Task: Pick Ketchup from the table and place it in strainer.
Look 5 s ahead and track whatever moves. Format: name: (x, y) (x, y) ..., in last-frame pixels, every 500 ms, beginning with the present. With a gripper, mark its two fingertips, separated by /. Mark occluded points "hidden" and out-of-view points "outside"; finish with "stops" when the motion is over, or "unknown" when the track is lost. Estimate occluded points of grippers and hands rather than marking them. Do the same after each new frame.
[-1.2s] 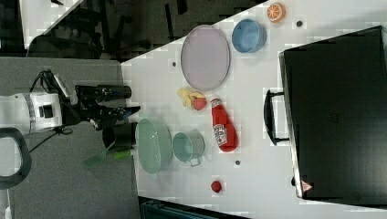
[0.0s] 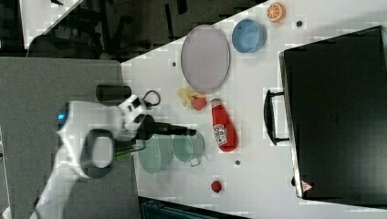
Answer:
red ketchup bottle: (224, 126) (224, 126) (224, 127) (225, 128) (219, 127) (197, 127) (161, 127) (129, 127) (127, 136) (136, 143) (153, 147)
black robot gripper: (196, 132)/(187, 130) (207, 126)/(199, 124) (221, 128)/(212, 126) (235, 134)/(226, 131) (231, 135)/(223, 132) (209, 135)/(201, 132) (174, 136)/(166, 133) (142, 137)/(135, 135) (138, 145)/(132, 142) (139, 146)/(132, 144) (144, 143)/(134, 141)

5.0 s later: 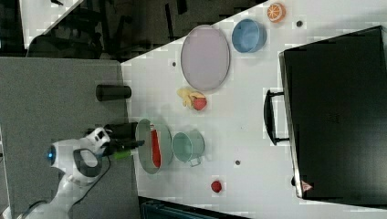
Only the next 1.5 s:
black robot gripper: (145, 143)/(134, 141) (146, 141)/(135, 129) (148, 139)/(136, 117) (149, 137)/(136, 110)

